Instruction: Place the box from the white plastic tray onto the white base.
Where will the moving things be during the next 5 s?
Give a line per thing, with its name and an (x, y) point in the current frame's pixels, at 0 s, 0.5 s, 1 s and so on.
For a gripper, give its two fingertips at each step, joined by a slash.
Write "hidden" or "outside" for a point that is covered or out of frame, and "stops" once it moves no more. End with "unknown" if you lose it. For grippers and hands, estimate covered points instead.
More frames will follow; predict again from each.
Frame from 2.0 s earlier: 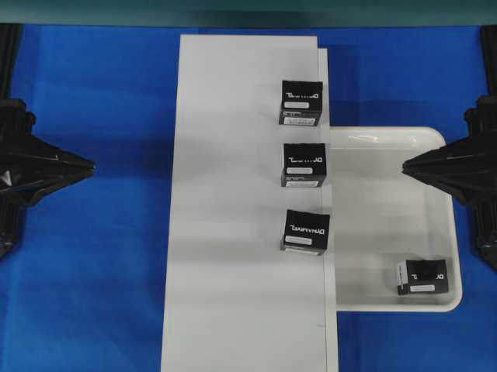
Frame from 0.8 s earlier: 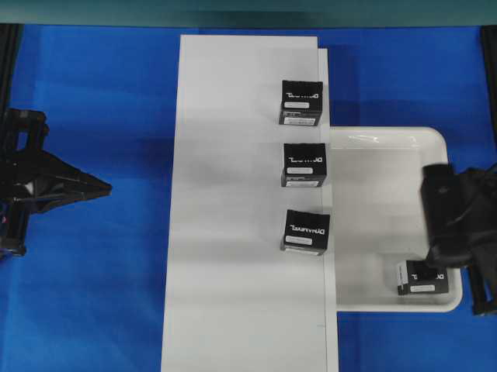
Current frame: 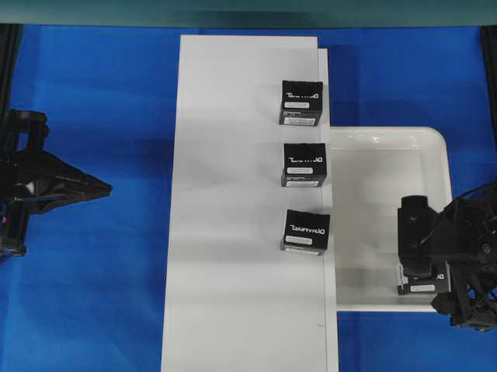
black Dynamixel box: (422, 277) (422, 277) (422, 277) (422, 277) (425, 277) (411, 276) (362, 290) (323, 299) (311, 303) stops
robot's left gripper: (107, 194)/(107, 194) (110, 195)/(110, 195) (110, 195)/(110, 195) (111, 191)/(111, 191) (111, 190)/(111, 191) (110, 191)/(110, 191) (109, 197)/(109, 197) (98, 203)/(98, 203) (89, 207)/(89, 207) stops
robot's right gripper: (435, 313)/(430, 254) (431, 307)/(430, 251) (425, 306)/(424, 251) (424, 301)/(423, 256) (427, 300)/(426, 264) (416, 299)/(416, 258) (359, 315)/(361, 272) (315, 328)/(319, 286) (304, 331)/(308, 291) stops

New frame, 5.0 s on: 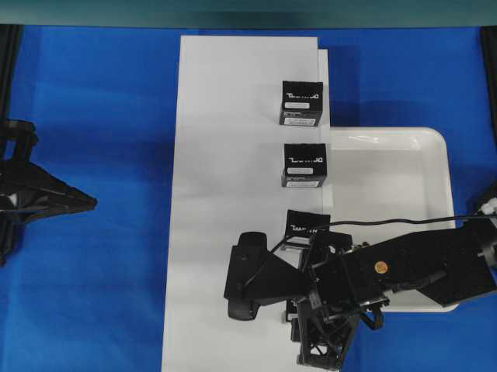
robot's left gripper: (89, 208)/(89, 209) (81, 208)/(81, 208) (81, 208)/(81, 208) (80, 210)/(80, 210) (76, 208)/(76, 208) (70, 206)/(70, 206) (61, 199)/(61, 199) (53, 195)/(53, 195) (57, 193)/(57, 194) (67, 193)/(67, 193) (69, 194)/(69, 194)
robot's right gripper: (302, 328)/(305, 289) (299, 344)/(298, 280) (296, 344)/(295, 279) (310, 318)/(311, 247) (361, 261)/(359, 187) (449, 205)/(446, 134) outside/(495, 122) outside/(494, 127) (484, 199)/(480, 136) (476, 203)/(473, 140) (481, 203)/(473, 136)

